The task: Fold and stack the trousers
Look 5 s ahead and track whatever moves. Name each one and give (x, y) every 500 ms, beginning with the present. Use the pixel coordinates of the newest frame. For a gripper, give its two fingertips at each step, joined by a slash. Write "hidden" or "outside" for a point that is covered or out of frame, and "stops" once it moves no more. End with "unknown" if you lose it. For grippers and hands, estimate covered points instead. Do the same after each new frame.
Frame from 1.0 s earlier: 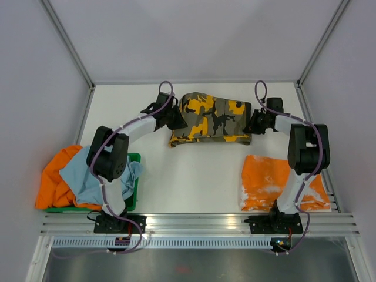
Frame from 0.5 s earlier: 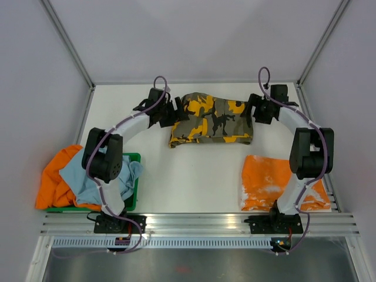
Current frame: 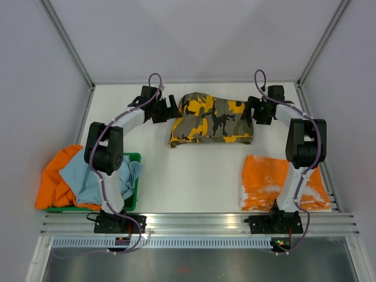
yellow camouflage trousers: (212, 119) (212, 119) (211, 120) (211, 120) (227, 102) (273, 148) (283, 165) (280, 173) (281, 174) stops
robot's left gripper: (168, 120)/(182, 116) (174, 125)/(186, 121) (179, 125)/(184, 123) (183, 120)/(183, 120) (200, 104)/(200, 104) (236, 155)/(236, 155) (249, 168)/(249, 168) (248, 173)/(248, 173) (231, 165)/(246, 171) (257, 155)/(257, 155) (254, 176)/(254, 176)
robot's right gripper: (242, 118)/(256, 122) (237, 116)/(247, 119) (237, 121)/(238, 121) (236, 116)/(237, 117) (261, 92)/(263, 93) (317, 134)/(319, 135) (327, 154)/(328, 155) (321, 166)/(322, 167) (333, 116)/(356, 128) (309, 142)/(309, 142) (303, 160)/(303, 160)

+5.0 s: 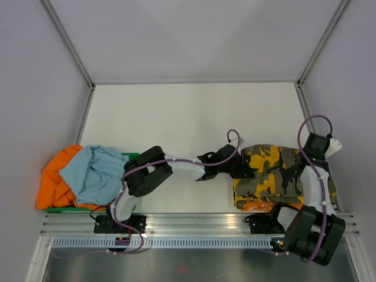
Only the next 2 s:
robot's left gripper: (254, 176)/(254, 176) (249, 157)/(263, 161) (171, 103)/(188, 101) (119, 120)/(139, 123) (112, 145)/(133, 147)
robot's right gripper: (303, 160)/(303, 160) (307, 104)/(322, 119) (253, 82)/(269, 84) (257, 103)/(274, 103) (263, 130)/(281, 129)

